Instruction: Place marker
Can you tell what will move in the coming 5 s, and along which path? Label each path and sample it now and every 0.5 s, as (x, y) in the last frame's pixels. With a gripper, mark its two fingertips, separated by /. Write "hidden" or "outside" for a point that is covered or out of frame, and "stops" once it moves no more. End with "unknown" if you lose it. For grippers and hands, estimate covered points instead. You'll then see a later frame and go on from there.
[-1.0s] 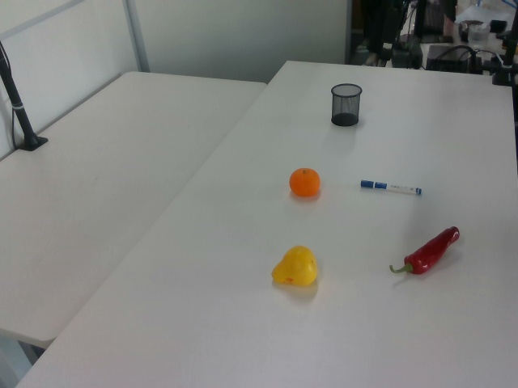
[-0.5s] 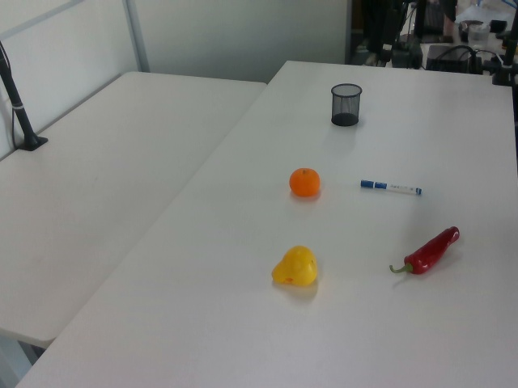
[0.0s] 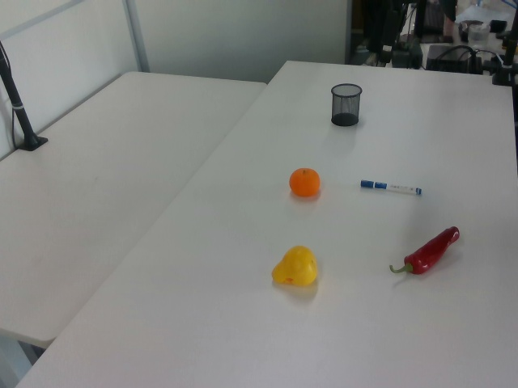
blue and white marker: (391, 188) (391, 188) (391, 188) (391, 188) (391, 188) (391, 188) (391, 188) (392, 186) (392, 183) (392, 177) (393, 134)
gripper: (390, 50)/(383, 61) (390, 66)/(386, 79) (398, 89)/(394, 102) (409, 112)/(406, 127) (402, 135)/(399, 153) (387, 157)/(381, 175) (380, 167)/(375, 187) (378, 176)/(375, 188) (377, 179)/(376, 183) (377, 173)/(376, 177) (377, 131)/(376, 134)

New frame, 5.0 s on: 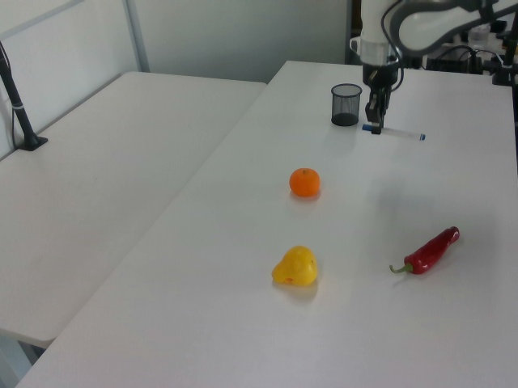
blue and white marker: (393, 133) (397, 93) (392, 58) (371, 43) (354, 44) (344, 52) (342, 67) (344, 86) (345, 100) stops
gripper: (377, 130)/(376, 133) (380, 87)/(378, 89) (381, 56)/(378, 57) (358, 32)/(355, 33) (346, 33)/(343, 35) (340, 38)/(336, 39) (338, 55)/(334, 56) (344, 63)/(336, 66) (352, 54)/(332, 62) (370, 38)/(349, 43) (405, 26)/(385, 28)

